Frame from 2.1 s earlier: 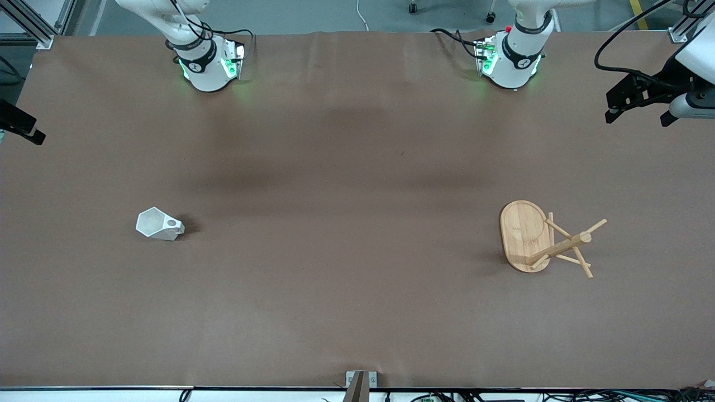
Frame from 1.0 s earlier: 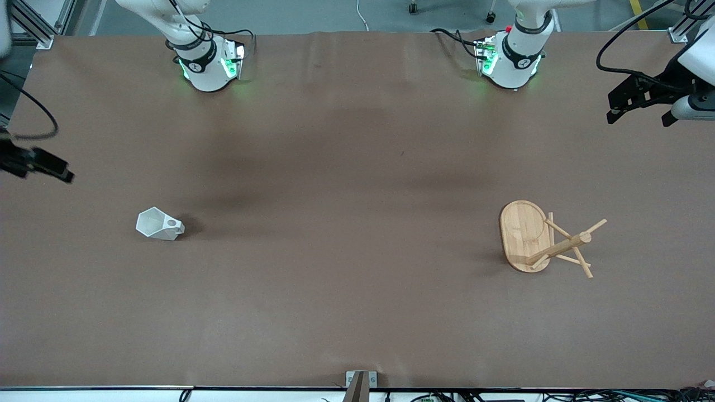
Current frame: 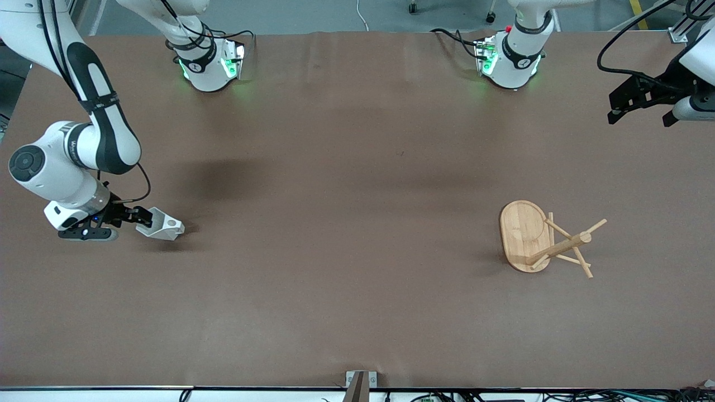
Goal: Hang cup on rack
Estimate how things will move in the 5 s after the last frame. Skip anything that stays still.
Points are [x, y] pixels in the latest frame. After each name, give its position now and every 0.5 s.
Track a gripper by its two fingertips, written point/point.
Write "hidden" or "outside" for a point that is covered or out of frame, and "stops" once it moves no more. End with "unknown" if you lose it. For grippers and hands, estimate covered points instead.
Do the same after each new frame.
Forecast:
white faceted cup: [159, 224] [159, 224] [158, 224] [153, 221] [208, 206] [268, 184] [329, 162] [374, 145] stops
robot's left gripper: [612, 120]/[663, 122] [612, 120]/[663, 122] [612, 120]/[663, 122] [610, 120]/[661, 122] [608, 119]/[658, 122] [543, 116]/[588, 129] [447, 80]/[485, 106] [388, 86]/[421, 119] [383, 114]/[407, 150] [381, 120]/[397, 158] [379, 120]/[394, 157]
robot's right gripper: [117, 224]/[146, 224] [132, 226]/[147, 226] [142, 227]/[143, 227] [138, 224]/[139, 224] [195, 210]/[196, 210] [303, 176]/[303, 176] [355, 159]/[355, 159] [370, 150]/[370, 149] [371, 149]/[372, 149] [377, 146]/[377, 146] [376, 147]/[377, 146]

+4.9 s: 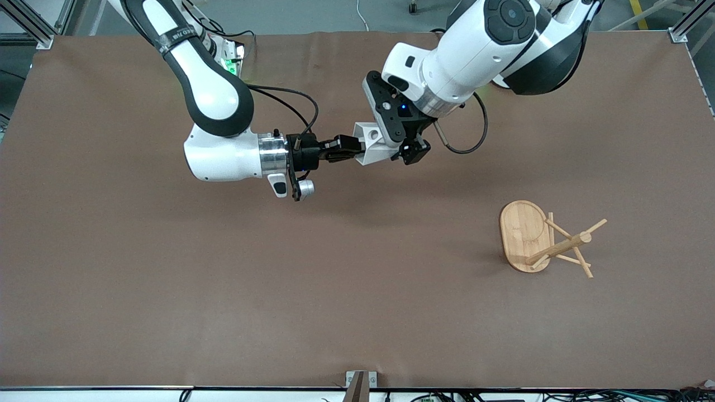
white faceted cup: [379, 142] [377, 144] [377, 145] [375, 148] [375, 154] [401, 166] [448, 181] [478, 193] [488, 199] [499, 205] [510, 213]
robot's left gripper: [379, 119]/[394, 156] [380, 127]/[393, 159] [380, 128]/[392, 159] [381, 131]/[393, 162] [382, 134]/[394, 164] [396, 149]/[418, 174] [443, 161]/[474, 177] [473, 166]/[506, 179] [491, 182]/[521, 194] [495, 188]/[522, 202] [501, 194]/[528, 206]
robot's right gripper: [377, 147]/[377, 146] [375, 149]/[375, 148] [374, 149]/[375, 149] [366, 154]/[373, 148] [301, 186]/[320, 175] [162, 189]/[195, 188] [45, 156]/[91, 162] outside/[35, 143] outside/[37, 136] stops

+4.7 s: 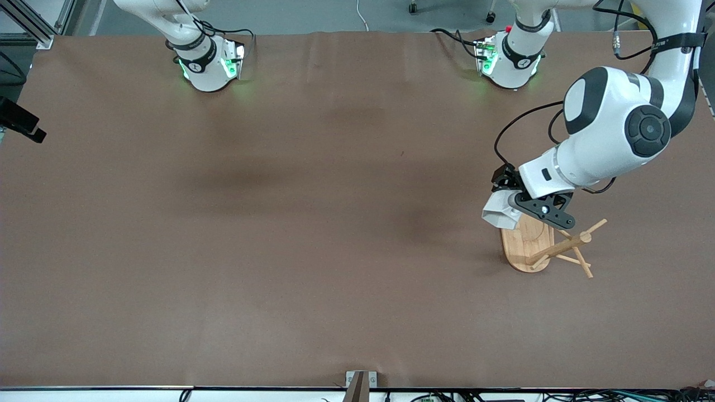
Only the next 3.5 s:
white faceted cup: [503, 208] [515, 216] [526, 224] [533, 230] [541, 237] [547, 242] stops
robot's left gripper: [496, 189]/[523, 202] [505, 197]/[532, 208] [516, 204]/[543, 215] [523, 214]/[550, 224] [527, 216]/[560, 227] [562, 188]/[601, 200] [620, 149]/[667, 161] [611, 113]/[663, 120]

